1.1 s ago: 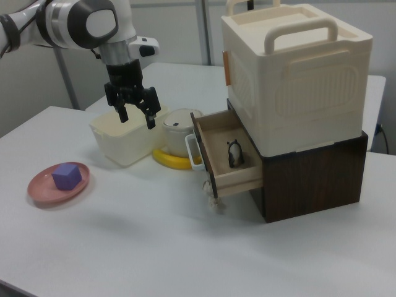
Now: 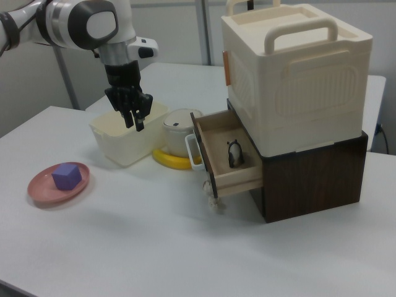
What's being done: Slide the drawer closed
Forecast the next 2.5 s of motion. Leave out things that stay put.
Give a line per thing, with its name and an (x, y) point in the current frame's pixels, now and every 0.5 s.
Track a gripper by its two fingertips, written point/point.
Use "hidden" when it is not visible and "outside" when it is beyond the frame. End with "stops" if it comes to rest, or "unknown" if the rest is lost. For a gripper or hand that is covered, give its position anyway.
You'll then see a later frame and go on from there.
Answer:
wooden drawer with white handle: (236, 150) (236, 150) (252, 147) (269, 144) (283, 142) (283, 142)
gripper: (142, 129)/(130, 125) (142, 143)/(142, 142) (180, 161)/(180, 161) (214, 158)/(214, 158) (234, 156)/(234, 156) (182, 144)/(175, 141)

